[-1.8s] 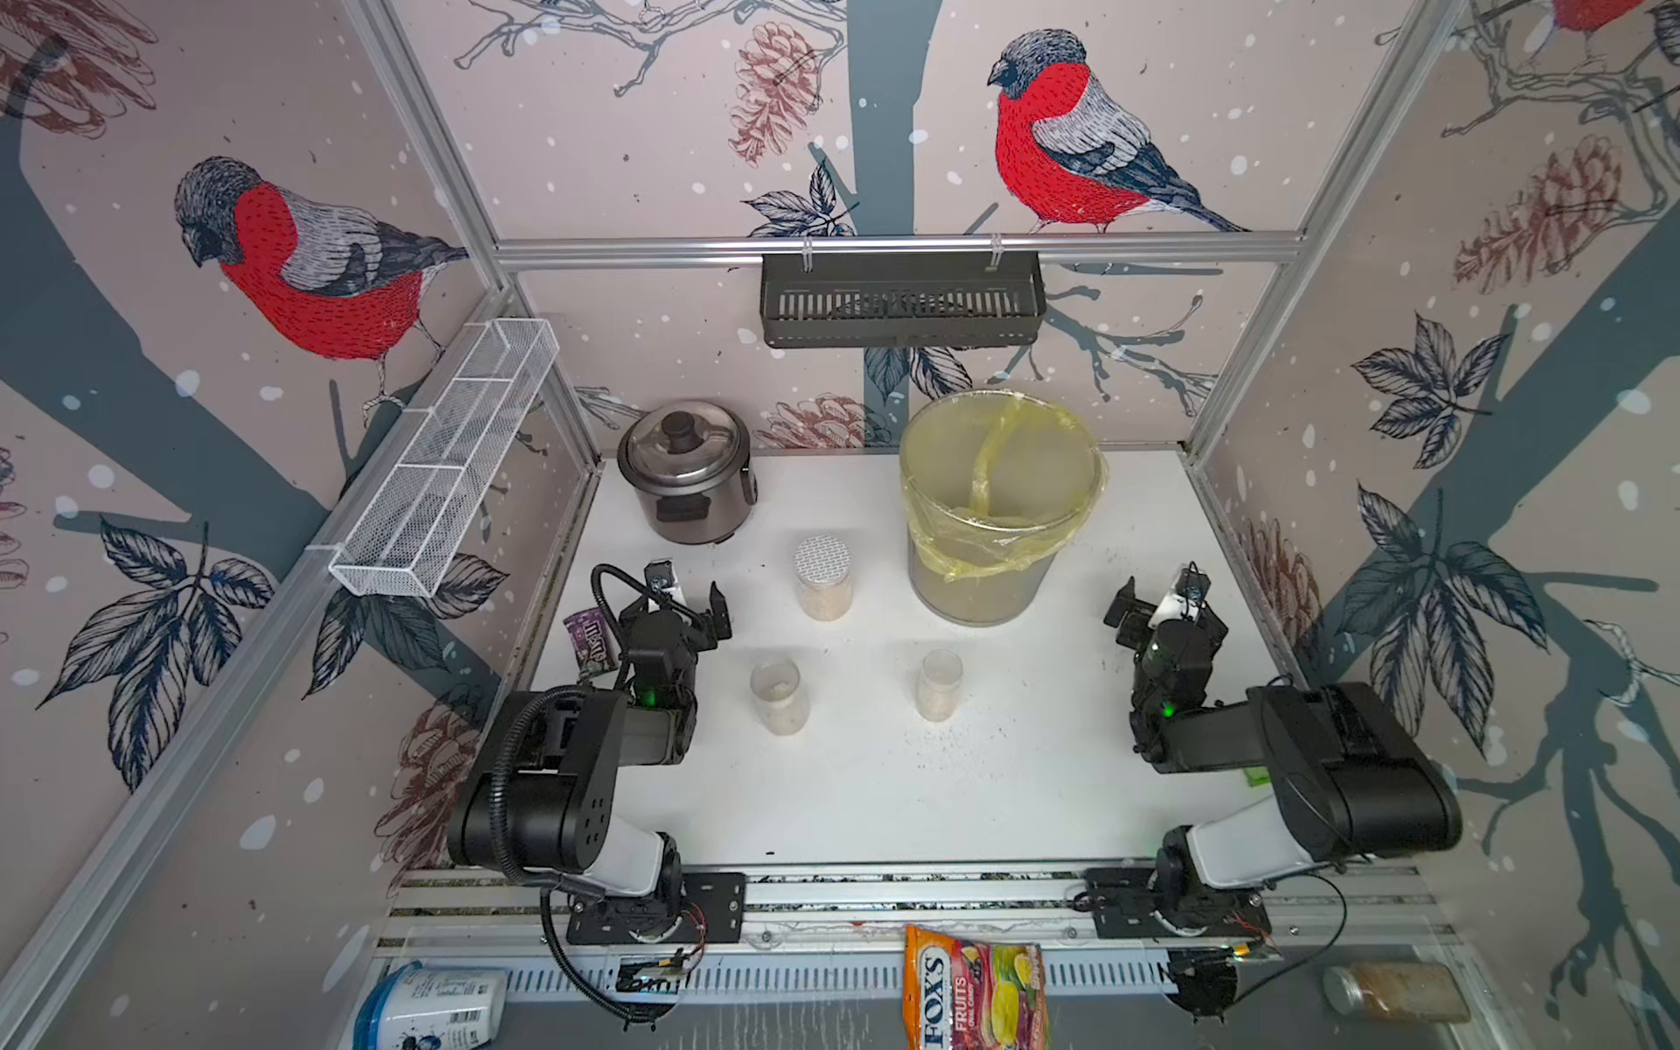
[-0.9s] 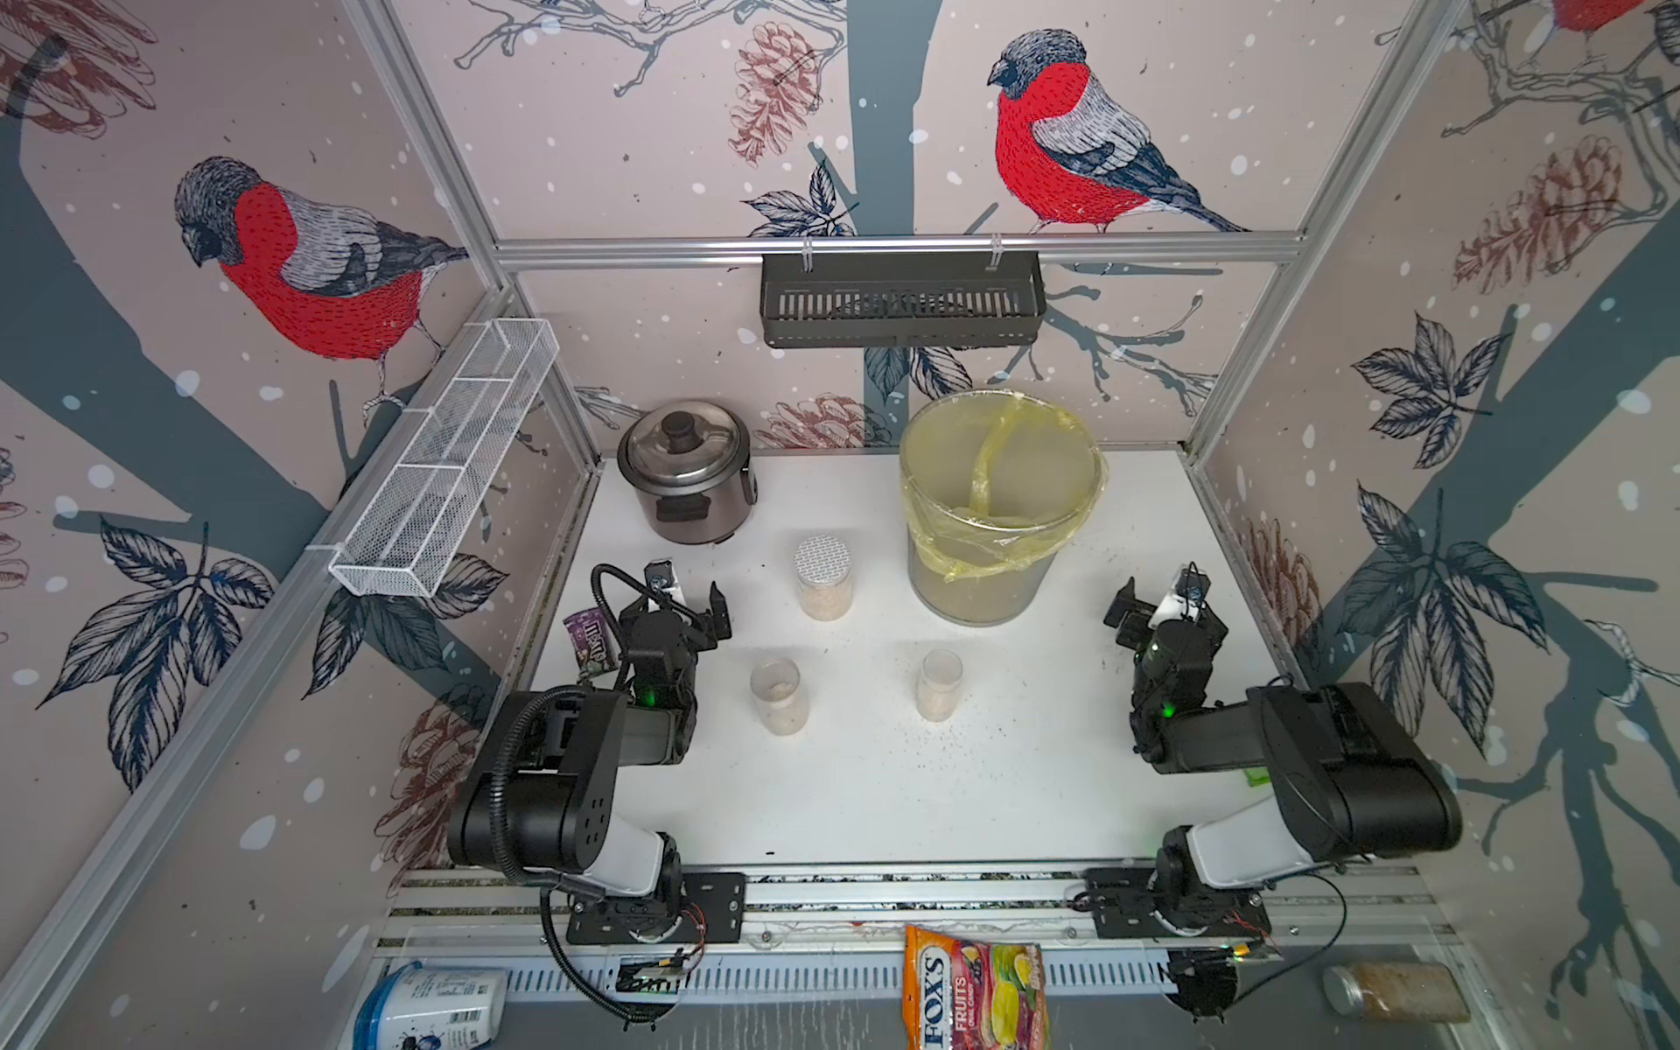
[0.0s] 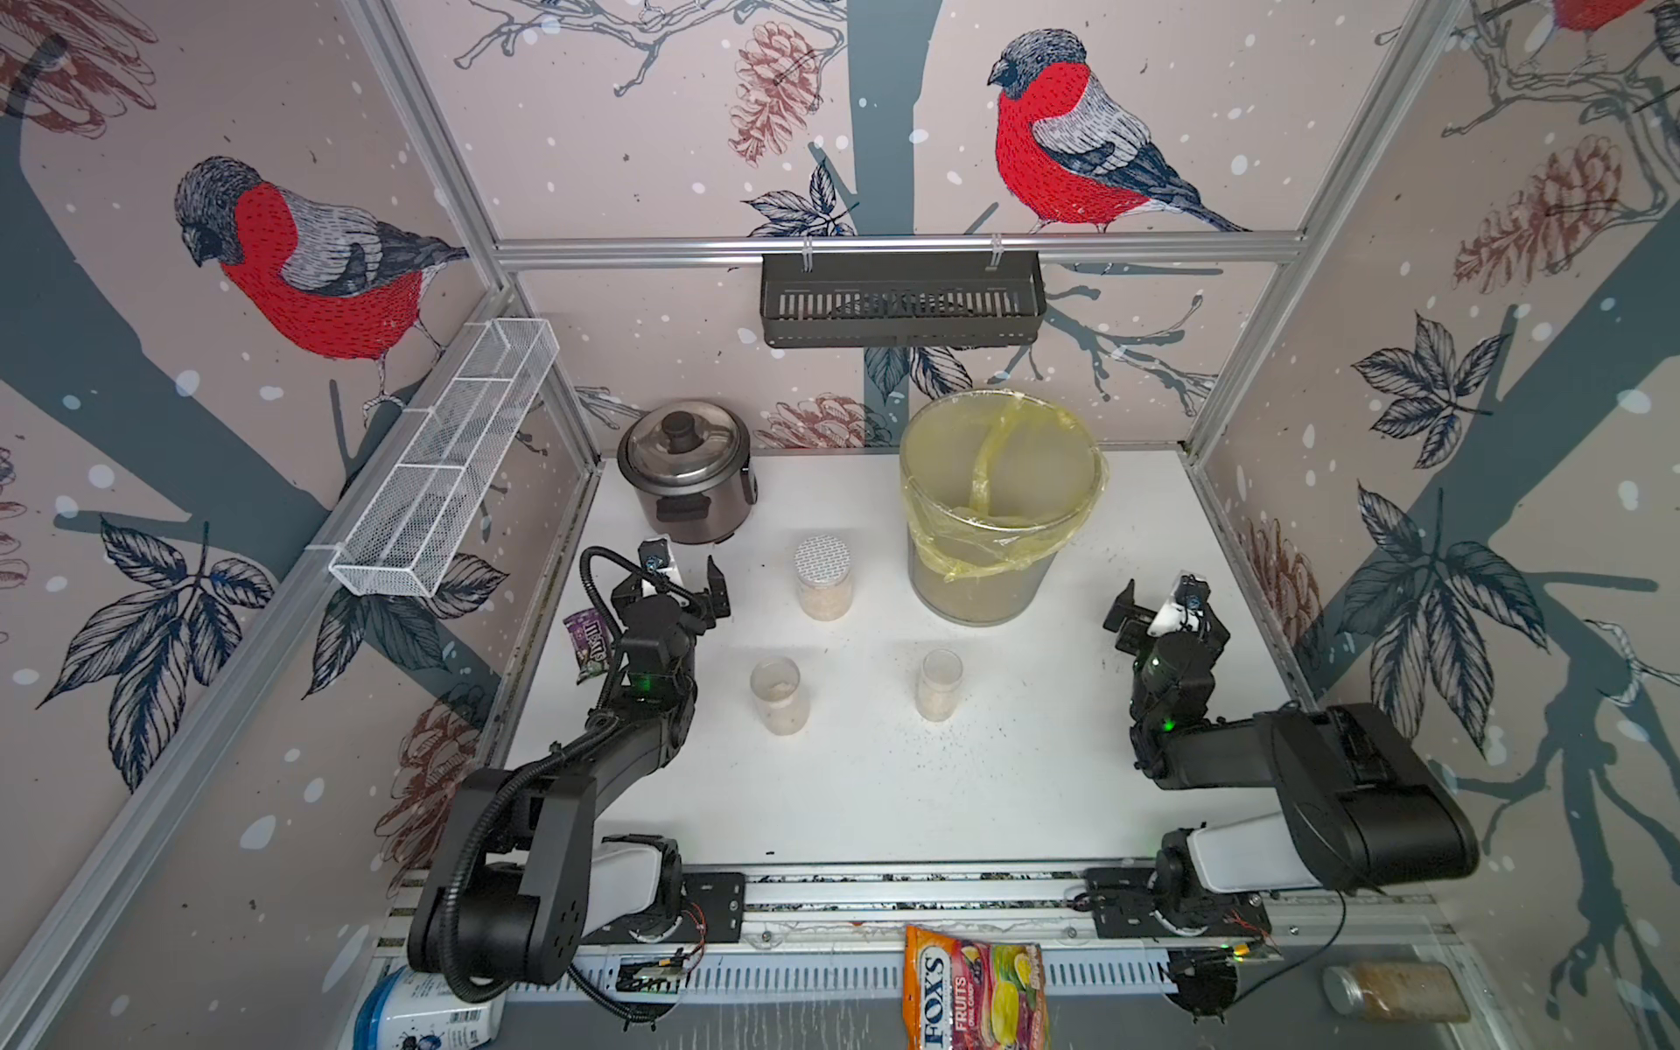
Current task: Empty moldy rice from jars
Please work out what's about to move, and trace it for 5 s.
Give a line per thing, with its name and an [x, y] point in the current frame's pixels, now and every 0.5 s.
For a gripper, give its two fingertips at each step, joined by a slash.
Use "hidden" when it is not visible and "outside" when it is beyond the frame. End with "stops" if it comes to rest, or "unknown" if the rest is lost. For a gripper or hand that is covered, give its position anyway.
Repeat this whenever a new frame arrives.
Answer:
small clear jar of rice: [937, 685] [937, 685] [937, 685] [937, 685] [937, 685] [937, 685] [937, 685] [937, 685] [937, 685] [938, 676] [942, 649]
robot's left gripper: [640, 570]/[709, 560] [637, 566]/[706, 548] [651, 594]/[716, 572] [702, 590]/[760, 581] [746, 594]/[803, 597] [722, 609]/[780, 601] [710, 612]/[768, 602] [717, 613]/[774, 605] [726, 612]/[783, 607] [732, 608]/[789, 606] [778, 596]/[836, 622]
robot's right gripper: [1131, 584]/[1201, 606] [1129, 540]/[1201, 565] [1013, 588]/[1085, 596] [950, 638]/[1024, 634] [918, 666]/[990, 659] [909, 683]/[980, 675] [912, 684]/[977, 678] [918, 677]/[972, 673] [923, 679]/[964, 676] [927, 676]/[965, 674] [939, 636]/[976, 635]

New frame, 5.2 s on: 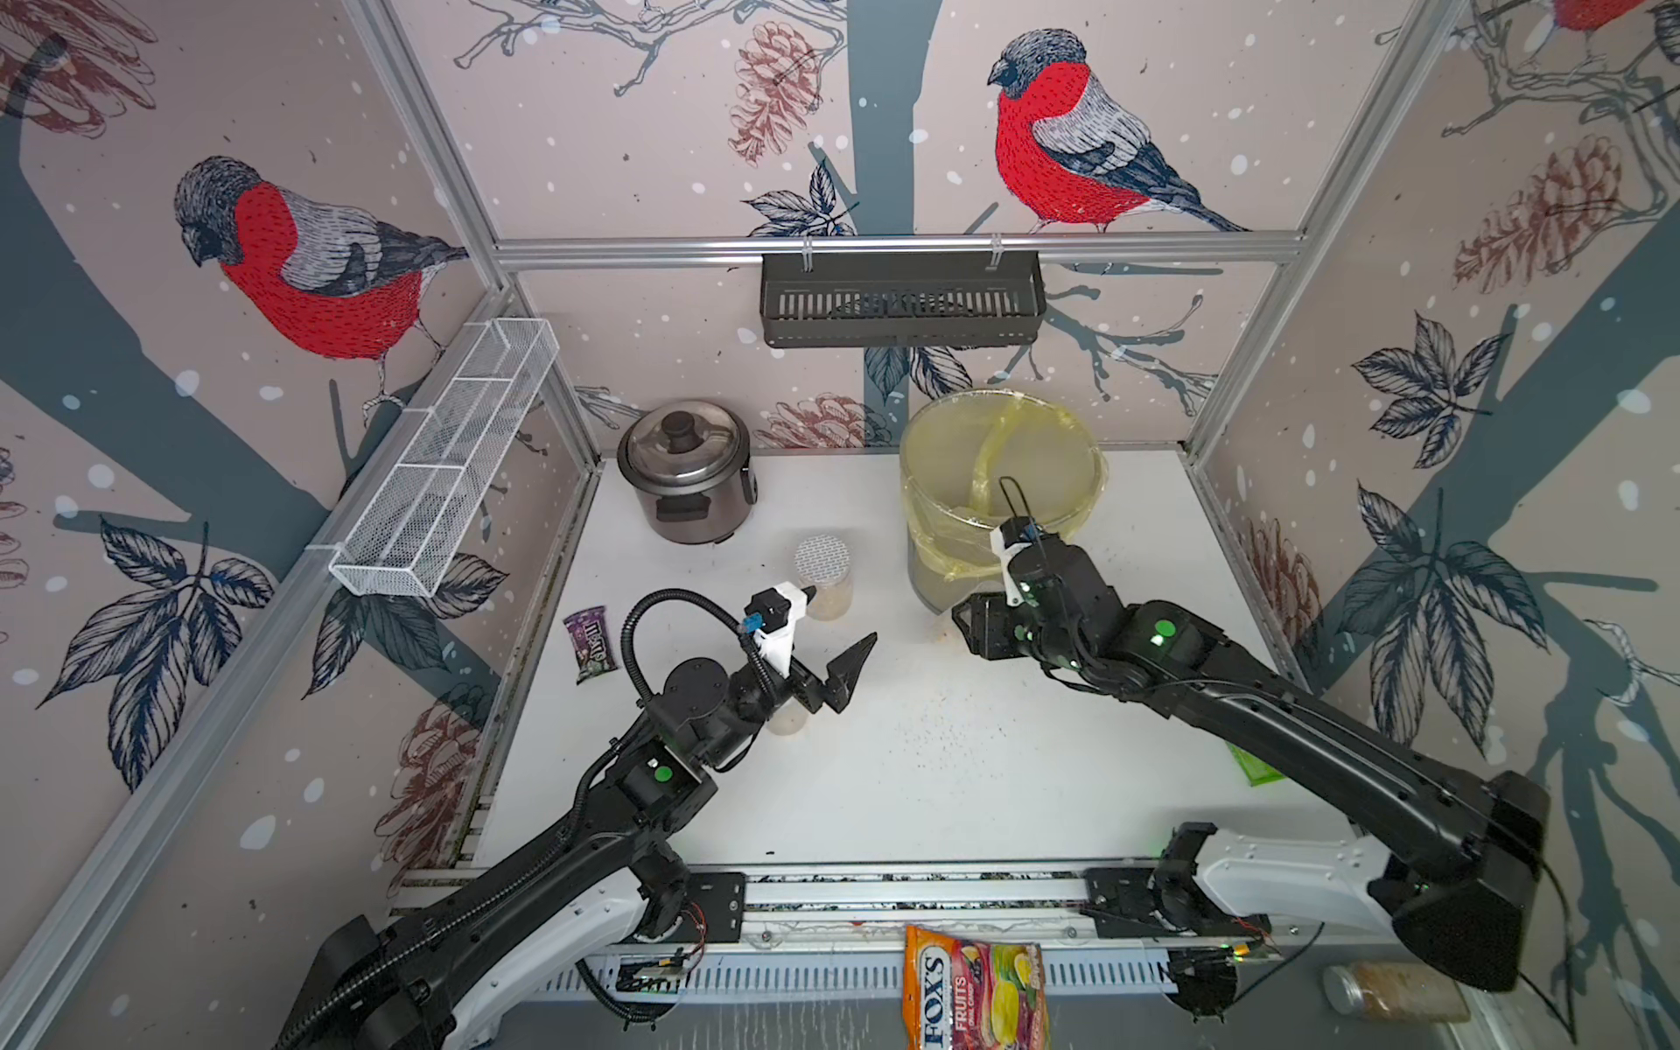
small clear jar of rice: [945, 630] [935, 619] [927, 622] [921, 633] [911, 643] [908, 643] [908, 643] [904, 639] [897, 626] [895, 633] [893, 639]
robot's left gripper: [814, 589]/[873, 633] [874, 593]/[922, 655] [891, 596]/[933, 663] [895, 602]/[933, 668] [899, 607]/[934, 670] [899, 610]/[929, 662] [902, 617]/[926, 658] [902, 616]/[925, 656] [877, 613]/[904, 648] stops
robot's right gripper: [955, 613]/[992, 611] [941, 605]/[974, 598] [926, 605]/[955, 596] [921, 614]/[949, 605] [910, 623]/[936, 613] [911, 627]/[937, 617] [905, 628]/[930, 619] [906, 628]/[935, 617] [931, 610]/[975, 603] [958, 578]/[994, 599] [925, 611]/[964, 628]

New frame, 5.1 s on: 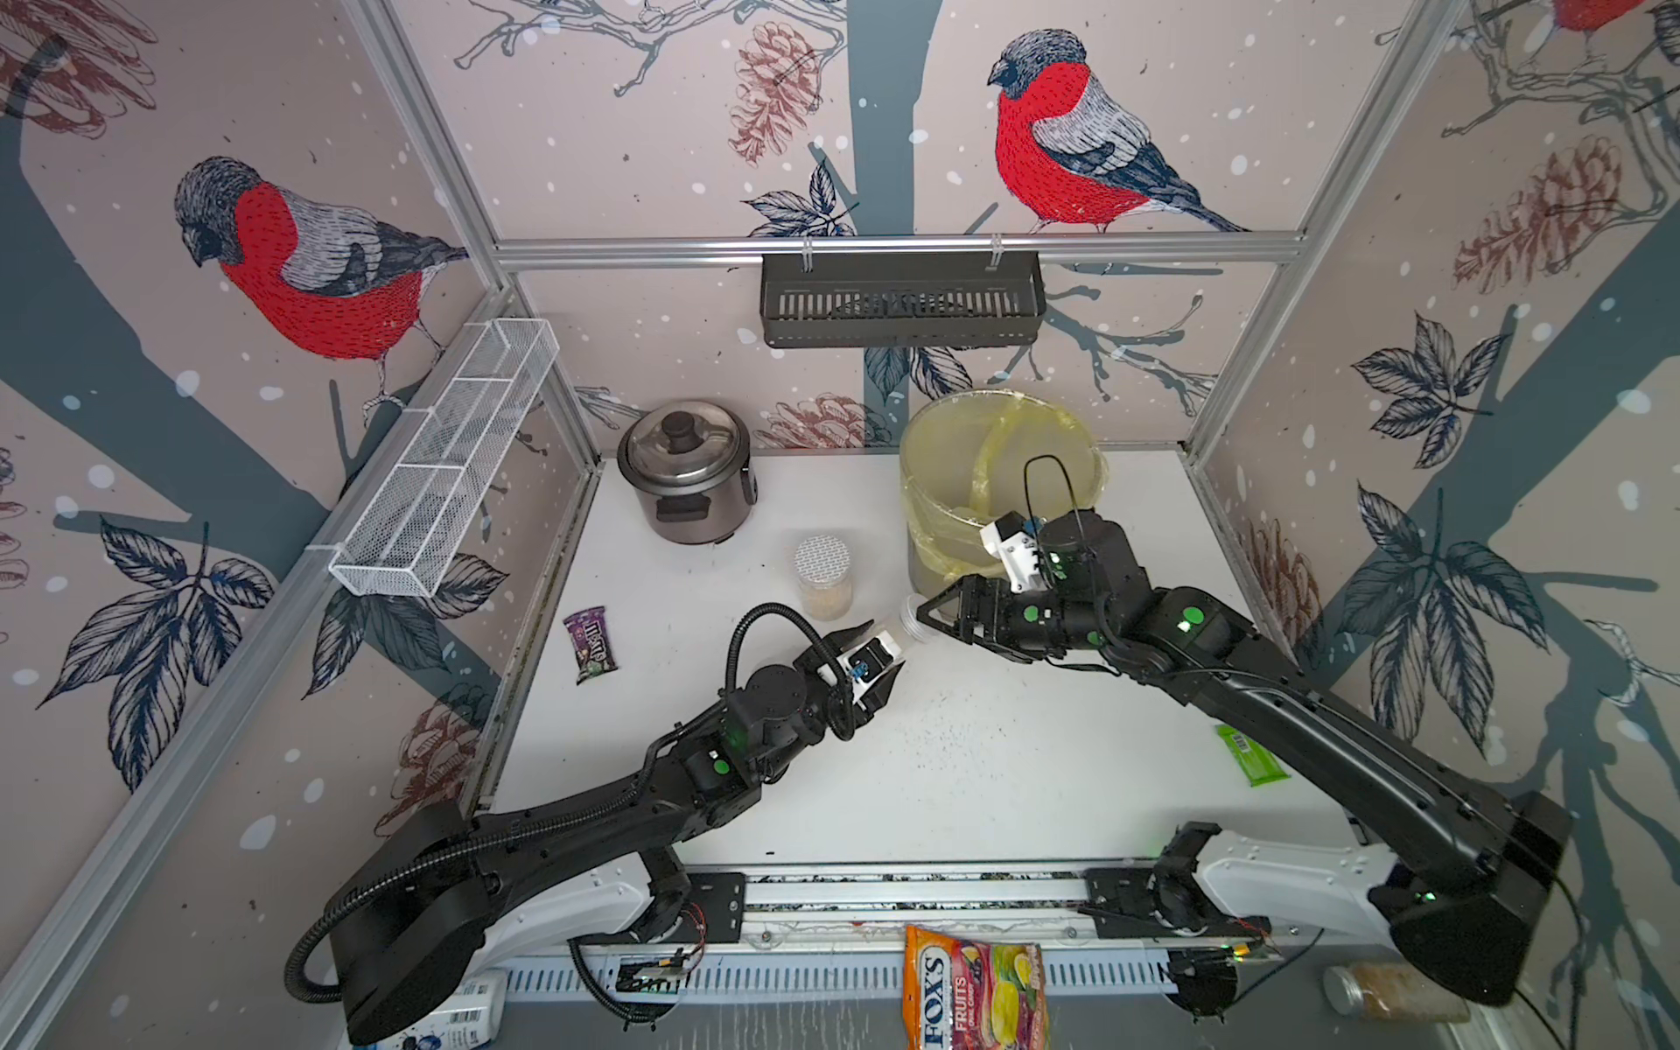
robot's left gripper: [874, 624]/[902, 660] [875, 630]/[902, 666] [875, 629]/[902, 665] [875, 630]/[902, 667] [883, 640]/[908, 679] [904, 646]/[928, 685] [912, 650]/[935, 689] [903, 648]/[928, 686] [900, 636]/[927, 673] stops
robot's right gripper: [919, 613]/[958, 629] [904, 611]/[943, 622] [902, 617]/[941, 625] [906, 626]/[935, 631] [925, 640]/[945, 637] [929, 656]/[947, 634] [935, 664]/[948, 633] [930, 661]/[940, 627] [933, 669]/[945, 629] [969, 587]/[1010, 561] [923, 609]/[974, 615]

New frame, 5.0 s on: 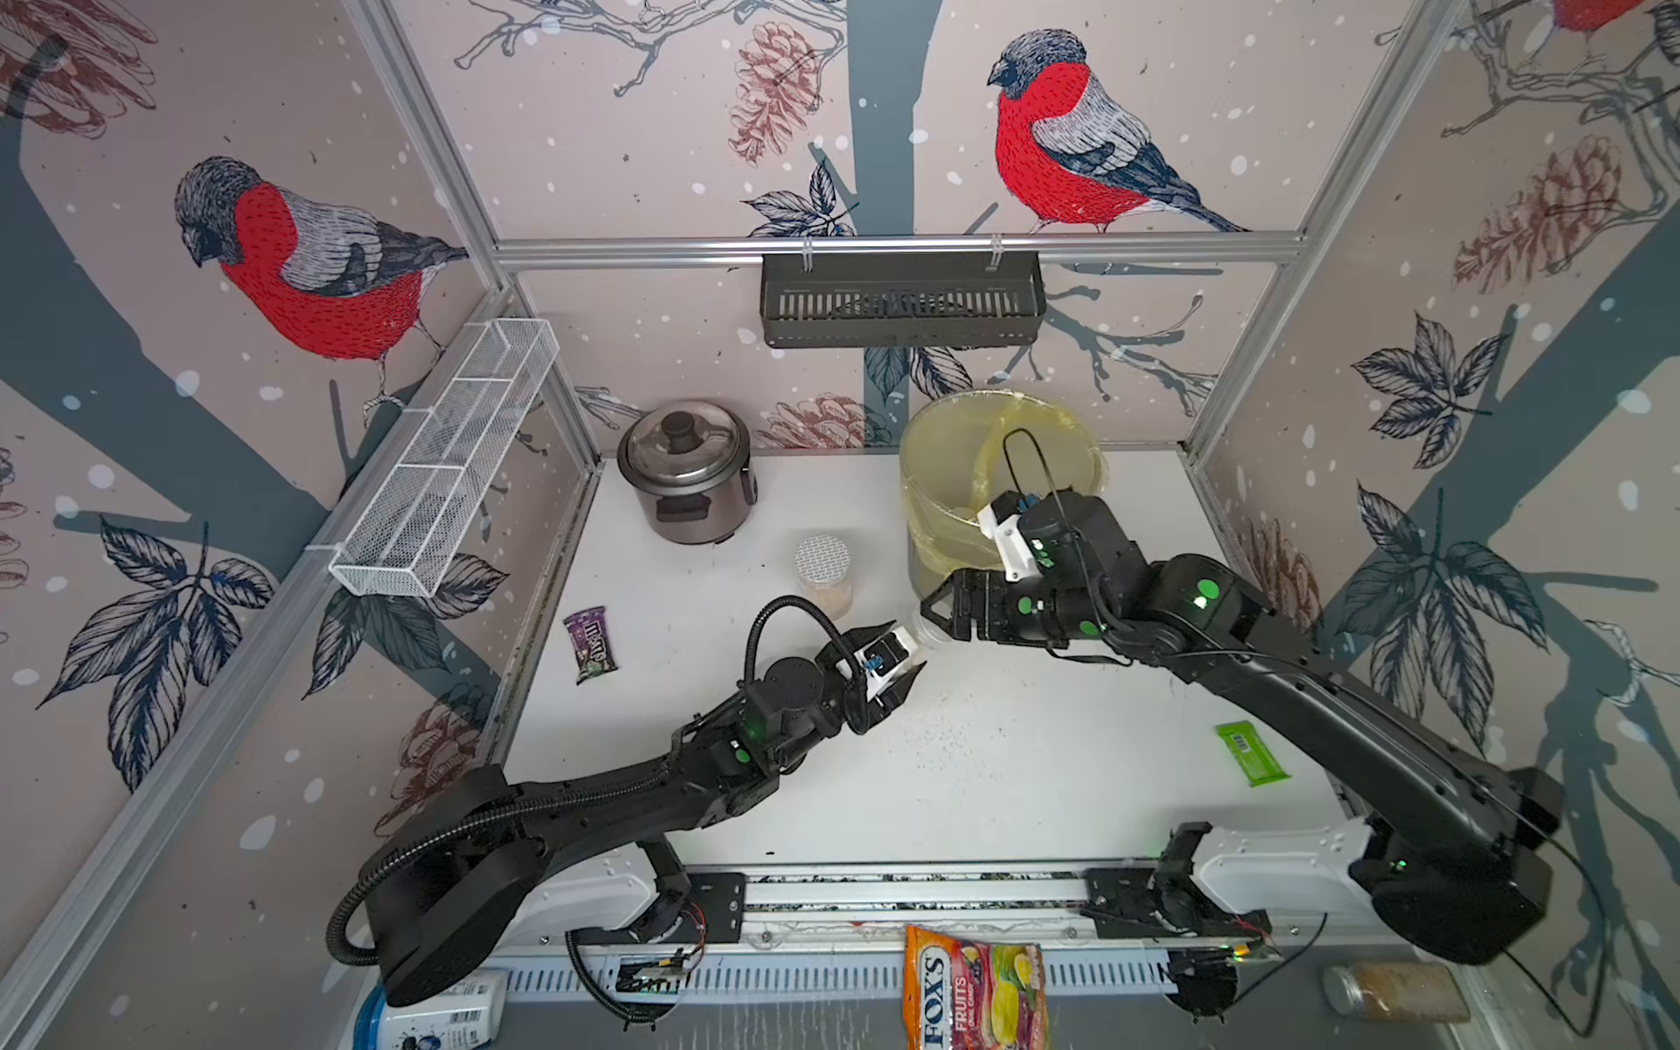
robot's right gripper: [923, 609]/[974, 615] [915, 613]/[967, 621] [910, 621]/[957, 626] [911, 631]/[950, 633] [920, 647]/[949, 635] [922, 657]/[944, 631] [932, 660]/[945, 621] [942, 663]/[948, 620] stops

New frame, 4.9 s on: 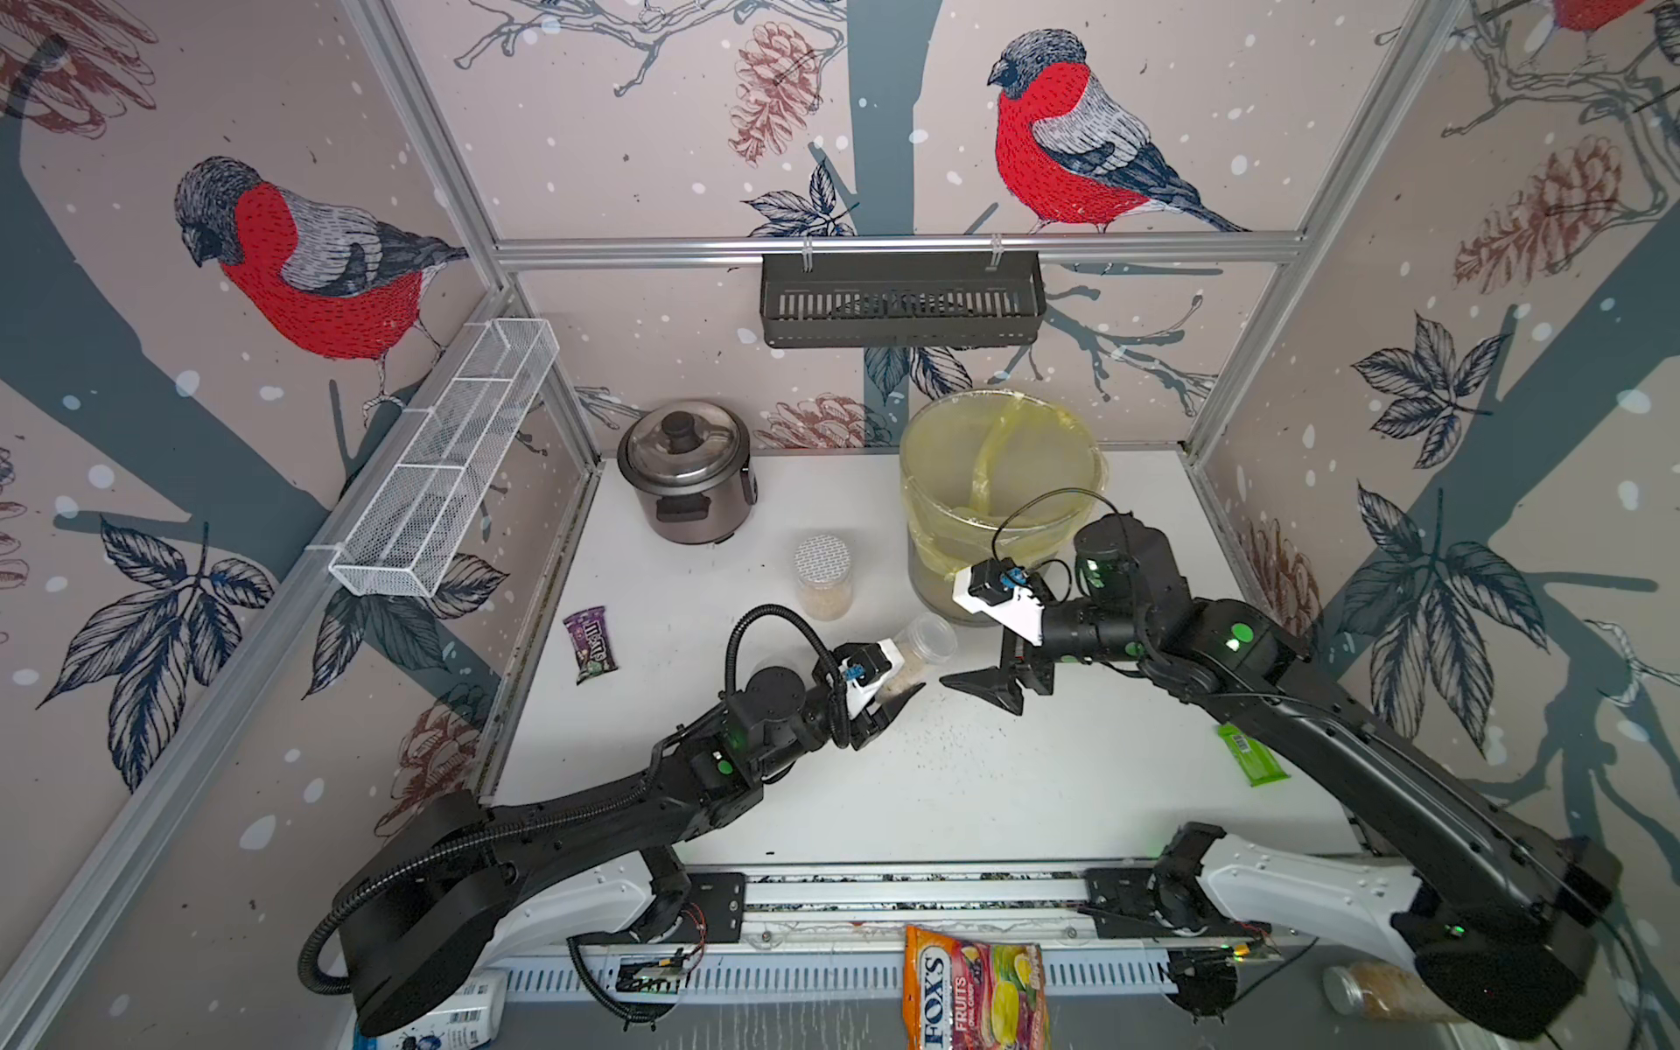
robot's right gripper: [943, 680]/[956, 597] [944, 606]/[991, 574] [925, 621]/[985, 622] [910, 615]/[965, 618] [901, 626]/[952, 627] [901, 633]/[948, 632] [904, 636]/[938, 633] [910, 634]/[937, 622] [915, 644]/[935, 618] [932, 648]/[942, 613] [932, 659]/[937, 619]

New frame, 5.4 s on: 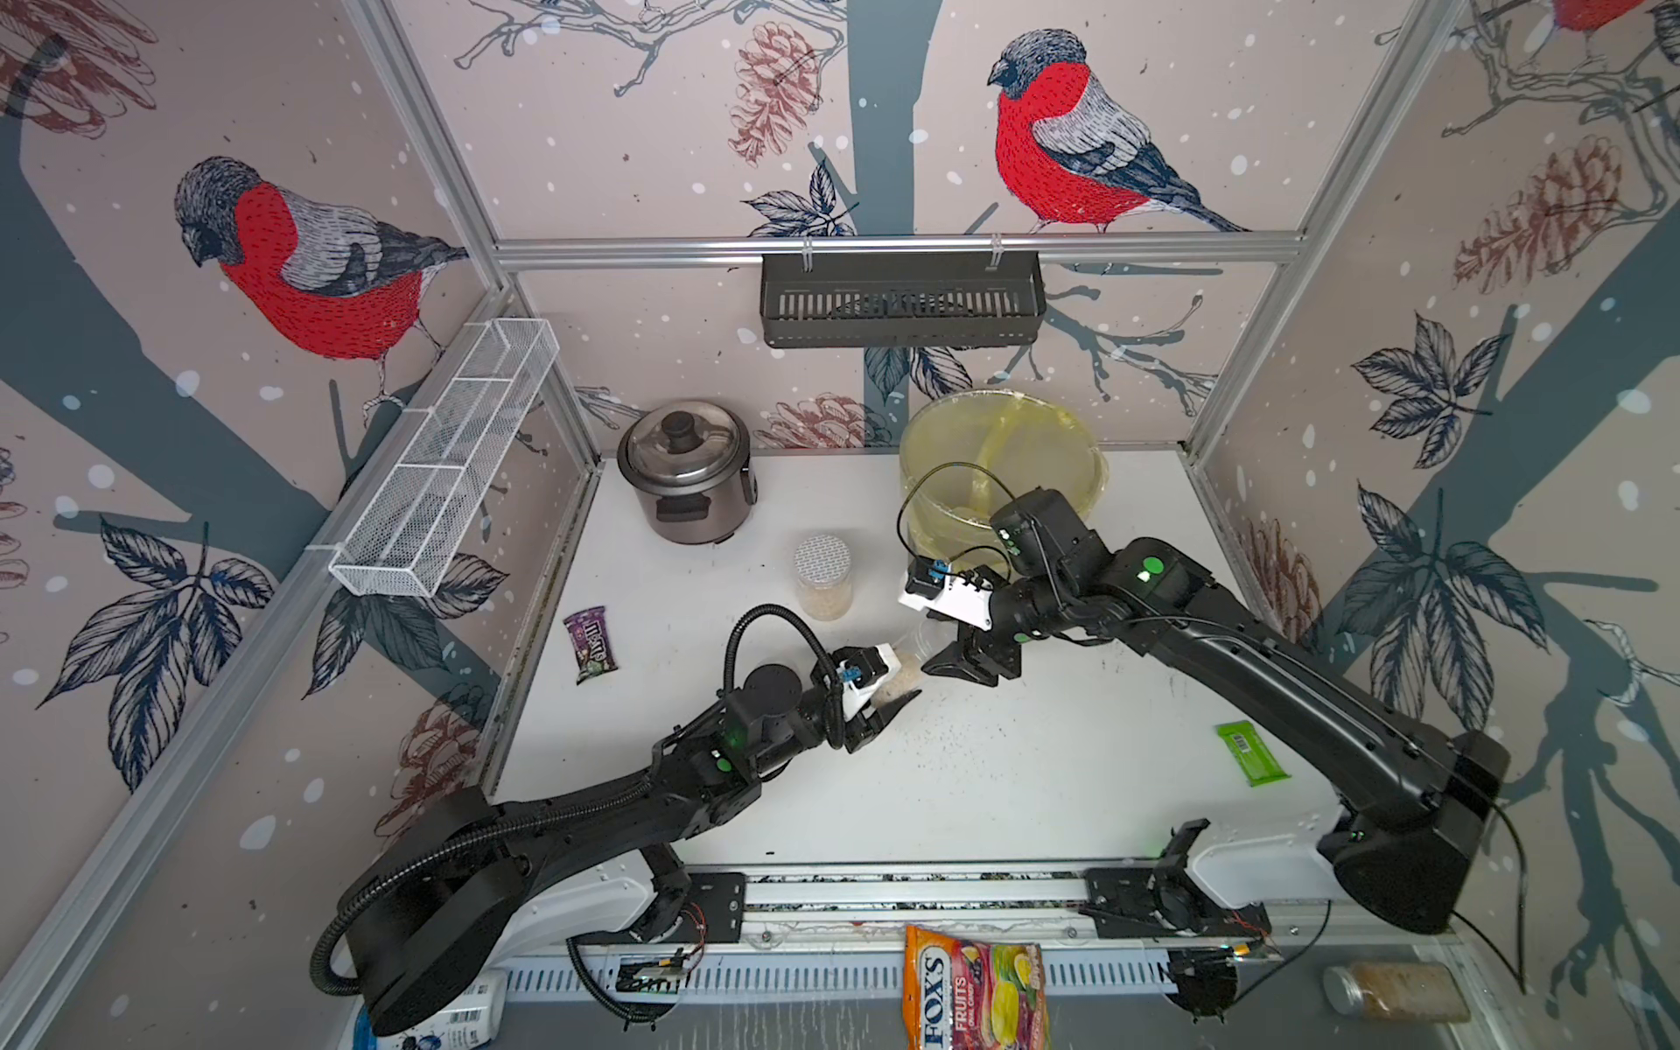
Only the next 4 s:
robot's right gripper: [926, 672]/[930, 622] [932, 677]/[943, 599] [928, 633]/[966, 583] [936, 604]/[989, 619] [924, 616]/[975, 634] [913, 624]/[957, 636] [911, 628]/[954, 637] [914, 635]/[945, 641] [921, 638]/[948, 629]

